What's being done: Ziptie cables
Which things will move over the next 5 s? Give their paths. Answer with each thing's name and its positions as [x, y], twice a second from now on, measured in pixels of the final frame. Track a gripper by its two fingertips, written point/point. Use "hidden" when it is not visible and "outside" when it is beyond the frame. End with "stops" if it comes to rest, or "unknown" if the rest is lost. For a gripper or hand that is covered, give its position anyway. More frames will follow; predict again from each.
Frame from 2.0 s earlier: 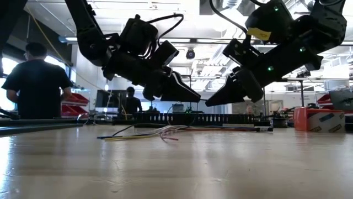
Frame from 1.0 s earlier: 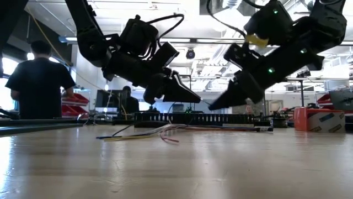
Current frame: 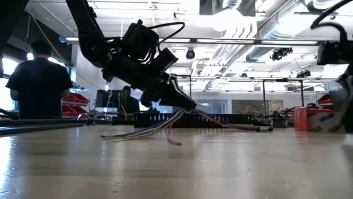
black zip tie: [256, 113] [247, 113] [248, 113] [248, 113] [249, 114] [249, 115] [250, 115] [250, 115] [246, 124] [248, 123] [251, 118]
robot's right gripper: [344, 124]/[344, 124] [254, 76]/[253, 77] [203, 106]/[204, 100] [198, 109]/[198, 107] [233, 133]/[233, 133] [241, 114]/[240, 112] [203, 107]/[203, 103] [198, 108]/[199, 107] [215, 120]/[215, 120] [213, 107]/[213, 106] [203, 110]/[205, 105]

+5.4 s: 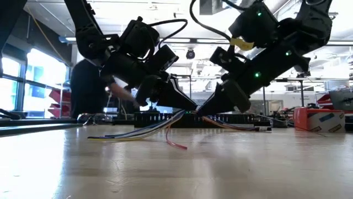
bundle of multicolored wires: [181, 122] [180, 122] [180, 122] [180, 122] [180, 122] [180, 123] [180, 123] [183, 129] stops
black zip tie: [254, 114] [254, 114] [254, 114] [254, 115] [254, 115] [257, 116] [261, 117] [271, 114] [274, 110] [275, 109] [277, 106]
robot's left gripper: [195, 106]/[195, 106] [195, 107]/[195, 107] [194, 107]/[194, 107] [195, 107]/[195, 107] [195, 107]/[194, 107] [194, 108]/[193, 110] [194, 108]/[194, 109] [191, 113]/[191, 113] [196, 114]/[195, 114] [203, 120]/[202, 120] [201, 121]/[201, 121]
robot's right gripper: [198, 113]/[199, 111] [196, 110]/[197, 108] [200, 113]/[200, 110] [198, 108]/[199, 106] [198, 106]/[198, 106] [200, 108]/[200, 108] [200, 108]/[200, 108] [208, 118]/[208, 118] [207, 115]/[207, 115] stops

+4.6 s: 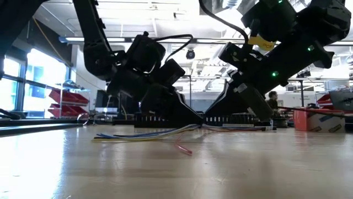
black zip tie: [276, 109] [277, 105] [277, 118] [277, 129] [277, 124] [277, 127] [277, 123] [278, 121] [279, 124] [280, 134] [279, 133]
robot's left gripper: [202, 121]/[201, 121] [201, 121]/[201, 121] [203, 122]/[203, 122] [205, 120]/[205, 120] [206, 119]/[204, 121] [205, 120]/[203, 122] [206, 126]/[204, 129] [209, 127]/[209, 128] stops
robot's right gripper: [207, 114]/[207, 114] [211, 117]/[211, 117] [213, 123]/[214, 121] [213, 125]/[214, 124] [213, 125]/[214, 124] [211, 128]/[212, 128] [210, 123]/[210, 123] [214, 125]/[214, 125] [215, 125]/[215, 125] [235, 137]/[235, 137] [242, 117]/[239, 115]

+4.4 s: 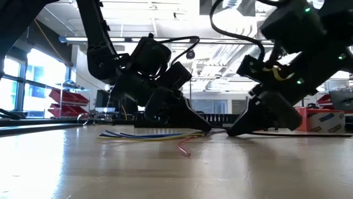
robot's right gripper: [233, 137]/[233, 137] [248, 125]/[247, 123] [213, 132]/[213, 128] [212, 131]/[212, 131] [216, 135]/[216, 135] [234, 135]/[234, 135] [231, 114]/[228, 111] [218, 133]/[217, 130] [216, 131]/[216, 131] [213, 127]/[213, 127] [217, 131]/[217, 131]

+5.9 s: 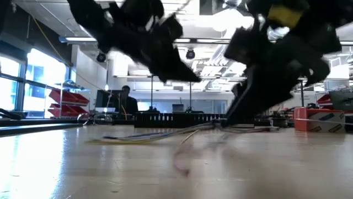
bundle of multicolored wires: [185, 133] [183, 135] [181, 137] [179, 139] [179, 139] [179, 139] [179, 139] [179, 139] [179, 139] [177, 138] [174, 135]
black zip tie: [282, 119] [280, 125] [279, 130] [277, 133] [277, 133] [277, 133] [277, 133] [277, 133] [277, 133] [274, 132] [269, 131]
black slotted cable duct: [194, 121] [194, 121] [194, 121] [194, 120] [195, 120] [195, 120] [191, 121] [190, 121] [185, 122] stops
robot's left gripper: [199, 82]/[199, 82] [186, 61]/[186, 61] [175, 75]/[178, 74] [177, 89]/[181, 88] [164, 120]/[167, 122] [168, 127]/[168, 127] [155, 134]/[155, 134] [150, 132]/[149, 132] [161, 104]/[161, 106] [182, 78]/[181, 76] [188, 62]/[191, 56]
robot's right gripper: [227, 123]/[222, 125] [222, 110]/[223, 110] [241, 103]/[239, 98] [206, 94]/[206, 91] [200, 103]/[196, 105] [218, 89]/[210, 90] [286, 100]/[273, 95] [288, 116]/[287, 115] [283, 131]/[284, 130] [287, 136]/[286, 136] [294, 117]/[294, 117]

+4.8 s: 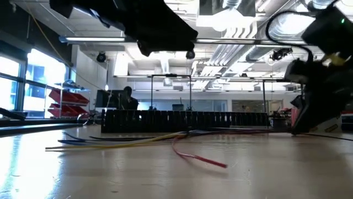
bundle of multicolored wires: [174, 137] [174, 131] [179, 118] [196, 102] [174, 52] [166, 85] [170, 112] [171, 115] [178, 126] [178, 126] [182, 127]
black zip tie: [269, 131] [269, 130] [269, 121] [276, 111] [197, 86] [137, 111] [154, 108] [167, 99] [205, 76] stops
robot's left gripper: [192, 46]/[194, 37] [184, 100]/[192, 99] [176, 141]/[187, 144] [189, 136]/[190, 136] [143, 62]/[143, 62] [122, 98]/[122, 98] [120, 112]/[119, 113] [138, 85]/[138, 83] [141, 76]/[141, 76] [135, 94]/[137, 93] [111, 87]/[114, 88]
robot's right gripper: [294, 133]/[294, 133] [295, 83]/[295, 83] [301, 35]/[301, 35] [316, 5]/[316, 5] [279, 57]/[279, 57] [245, 77]/[245, 77] [248, 84]/[248, 84] [253, 93]/[252, 93] [262, 100]/[259, 98] [248, 103]/[243, 100] [270, 114]/[263, 115]

